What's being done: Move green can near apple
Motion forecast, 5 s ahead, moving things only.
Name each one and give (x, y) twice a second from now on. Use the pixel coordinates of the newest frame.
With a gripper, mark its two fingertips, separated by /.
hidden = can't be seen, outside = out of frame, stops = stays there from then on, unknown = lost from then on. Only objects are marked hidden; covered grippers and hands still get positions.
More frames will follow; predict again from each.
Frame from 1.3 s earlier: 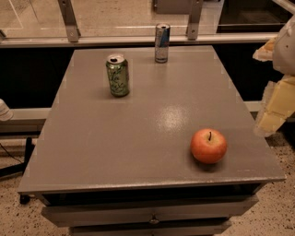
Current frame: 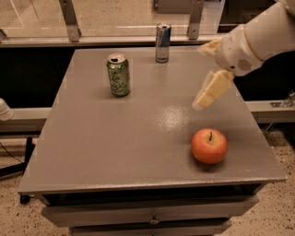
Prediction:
green can: (118, 76) (118, 76) (118, 76) (118, 76) (118, 76) (119, 75) (124, 72) (142, 59) (168, 53) (198, 63) (214, 77)
robot gripper: (196, 107)/(200, 49) (167, 103)/(171, 50) (141, 100)/(148, 53) (123, 97)/(136, 53) (109, 92)/(124, 56) (109, 83)/(119, 60) (115, 77)/(125, 58) (134, 65)/(144, 44) (159, 60)/(169, 38) (188, 70)/(198, 47) (204, 85)/(214, 62)

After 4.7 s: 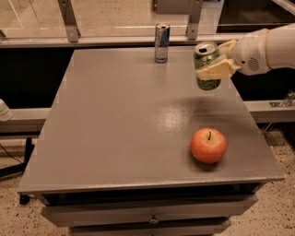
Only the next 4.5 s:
green can: (207, 66) (217, 82) (225, 95) (229, 106) (232, 114) (236, 119) (237, 121) (239, 123) (241, 125) (241, 125)
robot gripper: (198, 74)/(207, 51) (207, 90)/(218, 67) (215, 103)/(225, 79) (221, 113)/(231, 88) (224, 121)/(234, 96) (230, 127)/(239, 99) (232, 131)/(241, 101) (253, 141)/(244, 96) (274, 151)/(248, 91) (292, 139)/(267, 75)

